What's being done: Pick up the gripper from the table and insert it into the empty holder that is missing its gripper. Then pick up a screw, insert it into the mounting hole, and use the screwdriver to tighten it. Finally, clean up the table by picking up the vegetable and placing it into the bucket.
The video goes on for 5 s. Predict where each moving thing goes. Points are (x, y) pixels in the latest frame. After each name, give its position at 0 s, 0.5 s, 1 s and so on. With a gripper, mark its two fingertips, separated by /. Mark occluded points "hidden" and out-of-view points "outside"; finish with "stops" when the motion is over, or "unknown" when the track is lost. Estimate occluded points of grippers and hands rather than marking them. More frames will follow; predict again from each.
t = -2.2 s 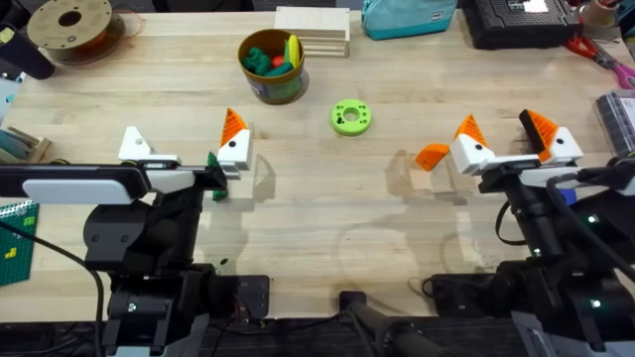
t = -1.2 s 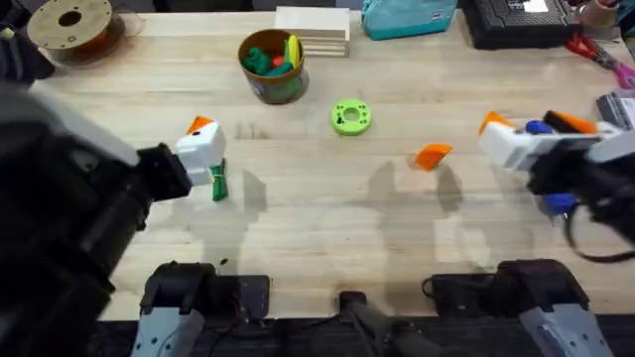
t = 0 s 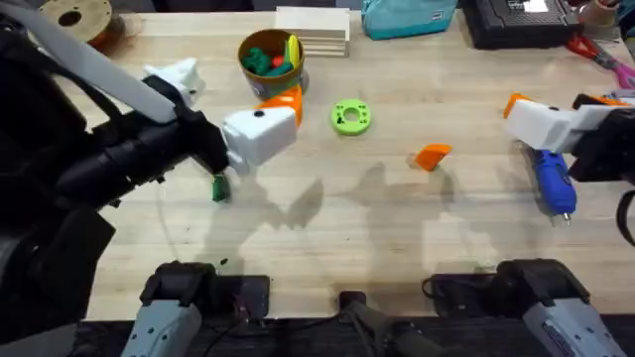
orange gripper finger: (432, 156) (432, 156) (432, 156) (432, 156) (432, 156) (432, 156) (432, 156) (432, 156) (431, 157) (431, 156) (418, 150)
left gripper: (195, 60)/(300, 84) (211, 69)/(312, 112) (247, 112)/(336, 170) (265, 134)/(342, 184) (265, 134)/(343, 183) (274, 139)/(348, 194) (285, 146)/(353, 208) (294, 153)/(357, 224) stops
right gripper: (514, 94)/(580, 95) (514, 94)/(580, 95) (514, 94)/(580, 95) (514, 94)/(580, 95) (514, 94)/(580, 95) (506, 96)/(570, 96) (497, 98)/(558, 97) (431, 149)/(473, 145) (419, 160)/(445, 159) (423, 156)/(434, 159) (414, 146)/(419, 154)

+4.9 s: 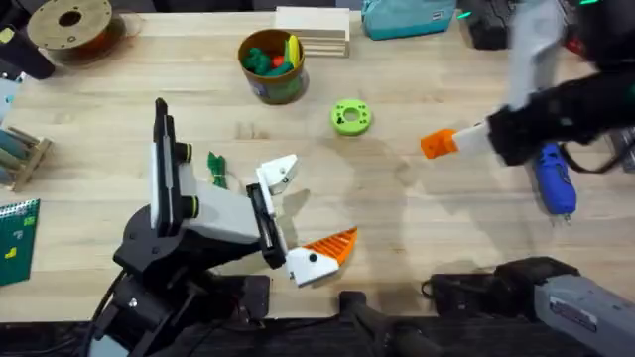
orange gripper finger: (438, 144) (353, 168) (326, 170) (313, 171) (301, 168) (294, 169) (291, 166) (289, 164) (294, 169) (300, 175) (300, 175)
left gripper: (296, 155)/(357, 227) (296, 155)/(357, 227) (296, 155)/(357, 227) (296, 155)/(357, 227) (289, 150)/(354, 216) (287, 150)/(353, 212) (284, 148)/(351, 208) (282, 146)/(350, 206) (322, 164)/(354, 211) (331, 172)/(357, 228) (331, 173)/(357, 227)
right gripper: (434, 140)/(439, 147) (352, 166)/(355, 175) (325, 169)/(329, 178) (313, 170)/(317, 178) (299, 166)/(304, 175) (286, 167)/(291, 176) (281, 165)/(286, 174) (279, 163)/(284, 172) (280, 170)/(294, 182) (282, 156)/(301, 181) (327, 96)/(335, 125)

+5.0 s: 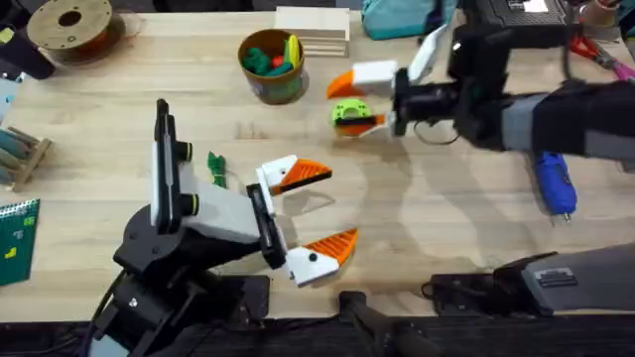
right gripper: (327, 96)/(335, 125) (331, 77)/(370, 79) (330, 121)/(360, 115) (330, 138)/(356, 129) (331, 138)/(357, 128) (333, 134)/(358, 126) (340, 122)/(365, 115) (322, 136)/(349, 132) (328, 124)/(357, 116) (326, 123)/(359, 113) (323, 125)/(358, 116)

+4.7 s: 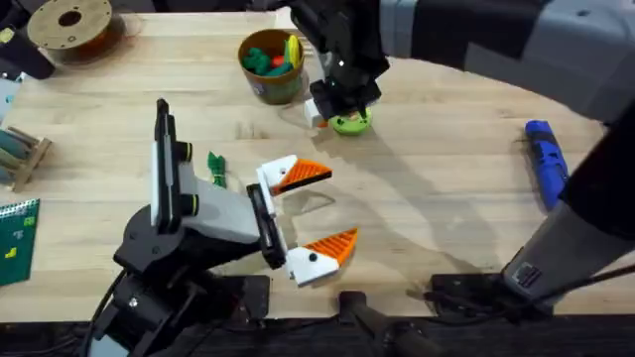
small black screw: (339, 120) (339, 120) (341, 122) (340, 123) (346, 115) (362, 92) (319, 127) (296, 153) (283, 171) stops
right gripper: (322, 126)/(358, 117) (323, 125)/(357, 116) (334, 124)/(346, 121) (337, 123)/(344, 121) (343, 116)/(350, 113) (359, 91)/(366, 89) (318, 126)/(325, 124) (294, 152)/(301, 151) (281, 170)/(288, 169) stops

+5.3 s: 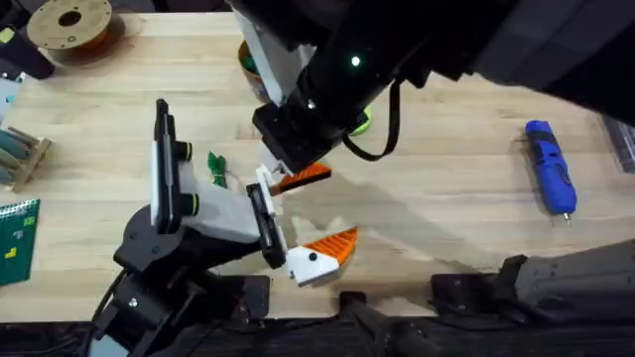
small black screw: (279, 172) (281, 166) (299, 159) (290, 160) (281, 162) (276, 164) stops
right gripper: (277, 171)/(284, 170) (278, 164)/(285, 163) (297, 158)/(304, 157) (288, 159)/(294, 158) (278, 160)/(285, 160) (273, 162)/(280, 162) (272, 166)/(279, 167) (271, 168)/(278, 169) (271, 169)/(278, 170) (271, 169)/(278, 170) (273, 164)/(280, 165)

